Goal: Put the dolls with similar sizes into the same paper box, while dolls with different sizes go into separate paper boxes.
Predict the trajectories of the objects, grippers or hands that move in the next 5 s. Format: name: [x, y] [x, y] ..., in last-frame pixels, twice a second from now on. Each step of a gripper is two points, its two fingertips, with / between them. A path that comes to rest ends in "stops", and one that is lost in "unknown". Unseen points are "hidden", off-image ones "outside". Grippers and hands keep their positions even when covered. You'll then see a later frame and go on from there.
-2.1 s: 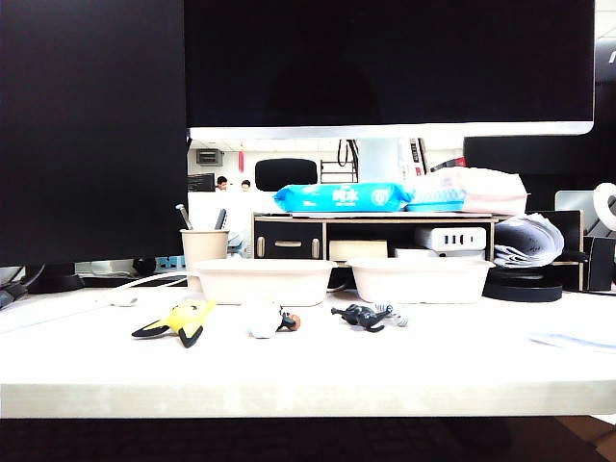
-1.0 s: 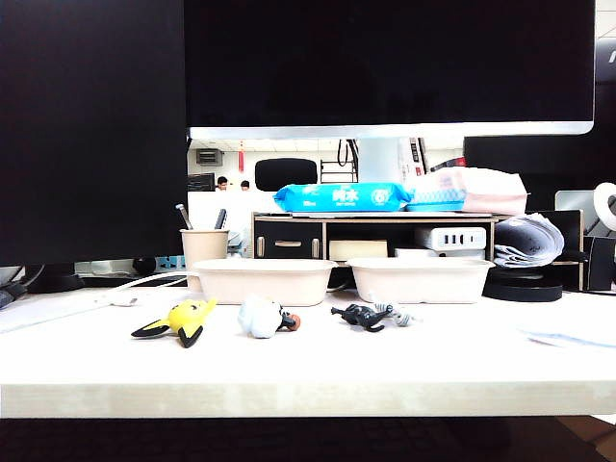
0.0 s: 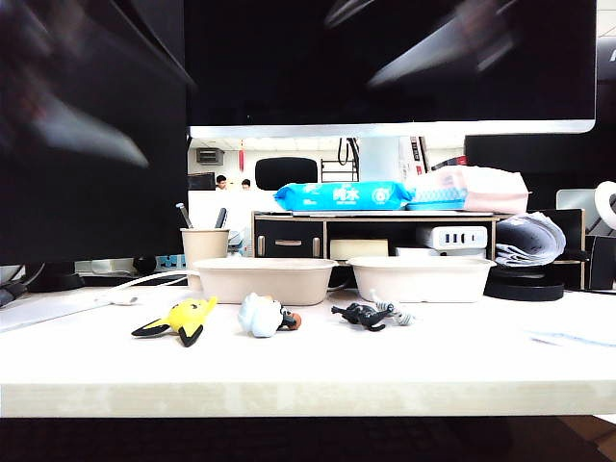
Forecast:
grey striped cat figurine: [396, 313] [396, 313] [396, 313] [396, 313] [398, 312] [400, 310] [400, 277] [401, 208] [422, 223] hidden hidden
robot's left gripper: [134, 149]/[184, 78] [176, 180]/[225, 111] [249, 158]/[300, 79] [243, 163]/[296, 94] [241, 169]/[295, 102] [238, 177]/[293, 110] [226, 183]/[284, 126] [247, 160]/[301, 109] [266, 149]/[317, 93] [264, 154]/[317, 100] [263, 154]/[315, 100]
robot's right gripper: [341, 20]/[383, 79] [328, 172]/[376, 204] [378, 245]/[417, 247] [385, 298]/[433, 293] [370, 305]/[414, 298] [377, 327]/[404, 321] [395, 311]/[403, 310] [375, 165]/[383, 165] [425, 196]/[433, 195] [410, 236]/[420, 236] [391, 228]/[439, 233]

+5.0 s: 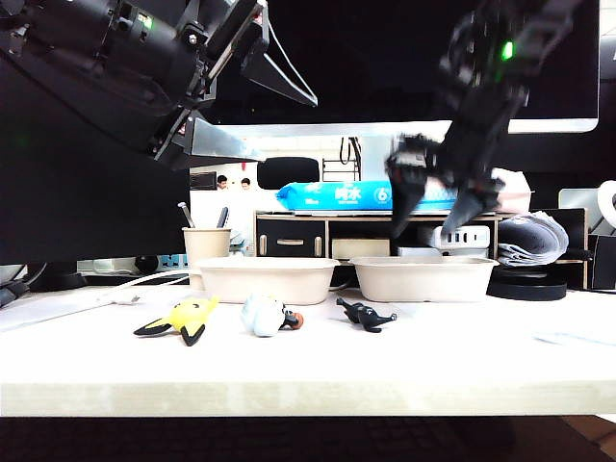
black cat figurine: [365, 316] [365, 316] [365, 316] [365, 316] [365, 316] [365, 238] [366, 144] [401, 126] [420, 229] [404, 237] [371, 265]
robot's left gripper: [263, 154]/[316, 100] [200, 123]/[251, 69] [178, 162]/[234, 104] [182, 164]/[238, 107] [179, 177]/[236, 117] [179, 177]/[236, 117] [183, 170]/[239, 111] [211, 137]/[261, 82] [215, 134]/[266, 78] [214, 134]/[265, 79] [209, 107]/[259, 49]
robot's right gripper: [392, 231]/[439, 236] [367, 114]/[419, 133] [345, 242]/[399, 256] [320, 302]/[372, 312] [319, 304]/[370, 312] [345, 326]/[356, 328] [340, 215]/[351, 218] [412, 102]/[422, 104] [410, 232]/[419, 233] [399, 226]/[424, 231] [388, 154]/[436, 168]

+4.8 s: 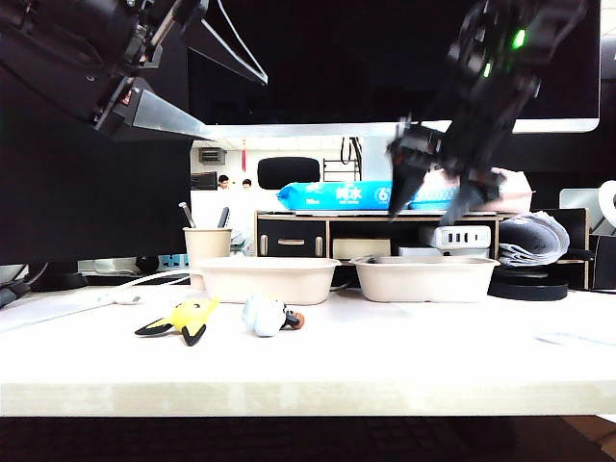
yellow Pichu doll: [184, 320] [184, 320] [184, 320] [184, 320] [185, 320] [187, 320] [186, 320] [189, 320] [206, 290] [231, 207] [239, 168]
white-haired doll: [268, 317] [268, 317] [268, 317] [268, 317] [268, 317] [268, 317] [268, 317] [279, 315] stops
robot's left gripper: [214, 133]/[265, 78] [140, 78]/[198, 17] [153, 235]/[217, 211] [173, 267]/[236, 254] [175, 291]/[238, 280] [195, 303]/[198, 303] [189, 271]/[256, 251] [182, 326]/[248, 308] [201, 323]/[221, 318] [230, 207]/[248, 199] [240, 135]/[255, 129]
robot's right gripper: [389, 214]/[438, 225] [385, 3]/[434, 34] [317, 104]/[366, 137] [300, 145]/[349, 178] [296, 142]/[345, 176] [296, 142]/[345, 176] [297, 142]/[346, 177] [297, 143]/[346, 177] [297, 143]/[346, 177] [298, 143]/[347, 178] [307, 107]/[353, 140]

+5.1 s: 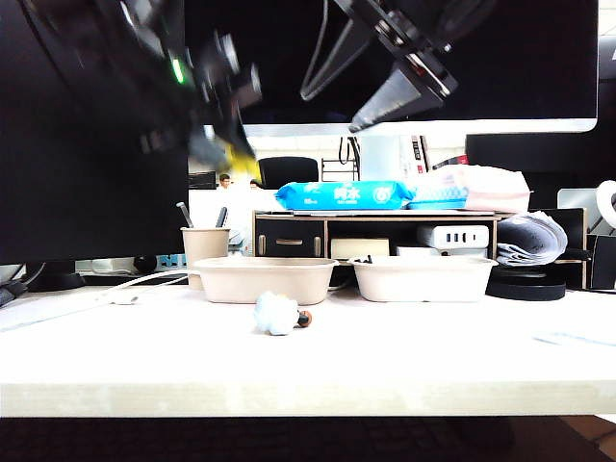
yellow Pichu doll: [239, 166] [255, 226] [258, 218] hidden hidden hidden hidden hidden hidden hidden hidden
white-haired doll: [281, 315] [281, 315] [281, 315] [281, 315] [281, 315] [290, 315] [304, 315] [311, 315] [312, 311] [312, 299] [295, 109]
robot's left gripper: [238, 163]/[254, 157] [254, 223]/[269, 218] [245, 208]/[294, 190] [227, 138]/[277, 115] [243, 155]/[303, 117] [271, 298]/[340, 277] [259, 309]/[330, 295] [290, 318]/[367, 291] [292, 330]/[354, 311] [305, 310]/[336, 301] [288, 109]/[314, 98]
robot's right gripper: [304, 97]/[350, 131] [305, 98]/[352, 132] [306, 98]/[352, 132] [306, 99]/[353, 133] [335, 93]/[383, 122] [433, 39]/[482, 66] [413, 66]/[460, 102] [404, 66]/[450, 102] [402, 64]/[447, 101] [403, 64]/[447, 101] [399, 61]/[444, 97]

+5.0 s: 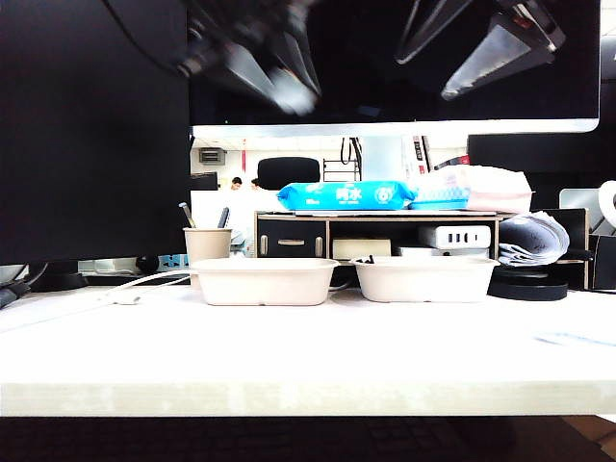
white-haired doll: [294, 93] [252, 132] [266, 200] [278, 225] [297, 264] hidden hidden hidden hidden hidden hidden
robot's left gripper: [281, 101]/[306, 89] [254, 154]/[275, 144] [261, 218]/[283, 209] [262, 217]/[288, 206] [249, 221]/[302, 198] [208, 33]/outside outside outside outside outside outside
robot's right gripper: [399, 60]/[443, 96] [381, 62]/[419, 94] [373, 67]/[409, 100] [372, 67]/[409, 100] [373, 68]/[410, 102] outside outside outside outside outside outside

